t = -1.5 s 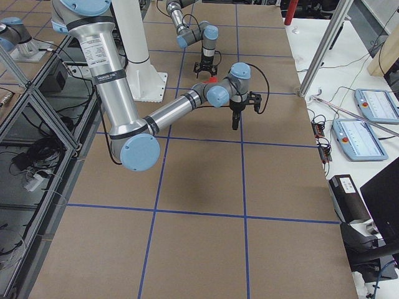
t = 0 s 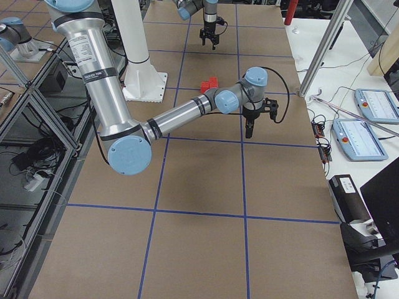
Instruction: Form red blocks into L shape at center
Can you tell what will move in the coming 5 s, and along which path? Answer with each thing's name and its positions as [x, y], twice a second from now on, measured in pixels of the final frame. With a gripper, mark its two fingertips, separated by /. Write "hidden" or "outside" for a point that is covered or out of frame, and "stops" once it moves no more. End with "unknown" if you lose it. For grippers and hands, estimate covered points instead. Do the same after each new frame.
robot's left gripper: [204, 44]/[213, 48] [217, 16]/[221, 21] outside/[226, 4] outside outside outside stops
robot's right gripper: [249, 123]/[248, 138] [254, 141]/[255, 158] [254, 153]/[257, 171] [249, 163]/[252, 182] [247, 169]/[249, 189] [245, 171]/[247, 191] [244, 173]/[246, 192] [243, 176]/[245, 196] [241, 177]/[242, 197] [238, 179]/[238, 200] [238, 180]/[238, 200]

